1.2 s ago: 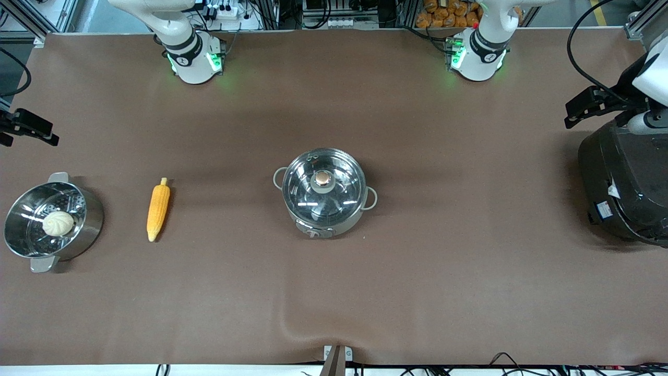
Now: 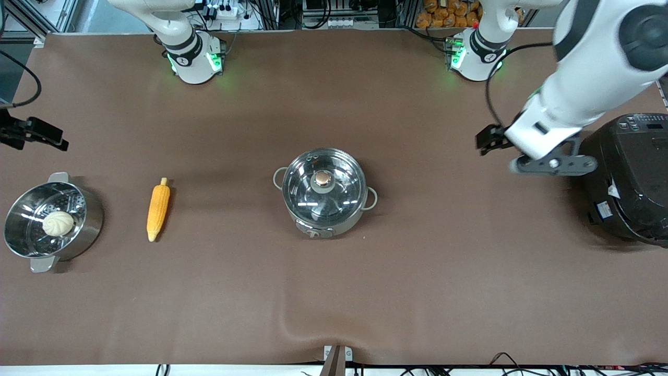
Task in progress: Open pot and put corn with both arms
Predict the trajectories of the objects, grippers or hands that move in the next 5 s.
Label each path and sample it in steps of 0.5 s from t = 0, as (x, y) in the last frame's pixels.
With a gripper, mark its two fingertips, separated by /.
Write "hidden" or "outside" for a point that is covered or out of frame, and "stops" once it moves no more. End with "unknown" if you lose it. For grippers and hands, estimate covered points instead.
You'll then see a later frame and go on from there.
yellow corn cob: (158, 210) (158, 210) (158, 210) (158, 210) (158, 210) (158, 210) (156, 211) (167, 208) (194, 202) (303, 180) (323, 188)
glass pot lid with knob: (324, 186) (324, 186) (324, 186) (324, 186) (324, 186) (324, 186) (330, 190) (389, 210) (465, 236) (449, 239) (447, 236)
robot's left gripper: (483, 152)/(525, 153) (383, 187)/(419, 181) (319, 186)/(352, 183) (308, 177)/(340, 177) (309, 180)/(339, 179) (313, 182)/(329, 180) (311, 182)/(329, 180) (385, 210)/(403, 202) (465, 239)/(479, 227) (447, 243)/(459, 233) (444, 236)/(456, 227)
robot's right gripper: (26, 147)/(66, 148) (86, 187)/(119, 188) (112, 208)/(142, 208) (132, 213)/(159, 214) (142, 215)/(168, 216) (148, 218)/(169, 219) (152, 214)/(164, 214) (149, 213)/(159, 212) (192, 207)/(202, 206) (300, 185)/(310, 187) (317, 188)/(336, 194)

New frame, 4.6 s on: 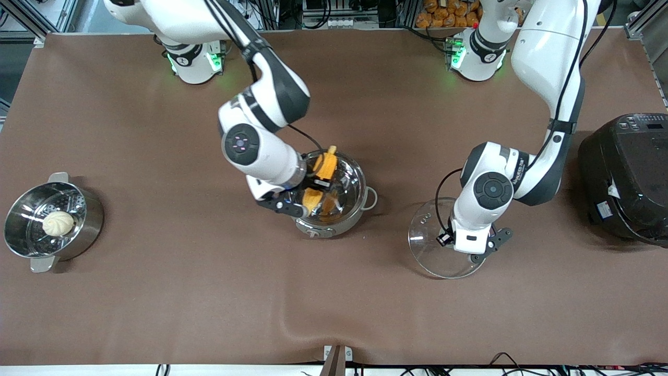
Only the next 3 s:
yellow corn cob: (319, 181) (324, 190) stops
robot's left gripper: (446, 242)/(458, 232) (443, 237)/(457, 226) (459, 237)/(484, 219) (509, 204)/(543, 189) (539, 161)/(582, 155) (560, 118)/(608, 122) (560, 113)/(608, 120)
robot's right gripper: (315, 185)/(326, 188) (314, 186)/(338, 193) (241, 196)/(272, 204) (123, 200)/(158, 204) (47, 180)/(87, 181) (25, 150)/(69, 152) (17, 143)/(61, 144)

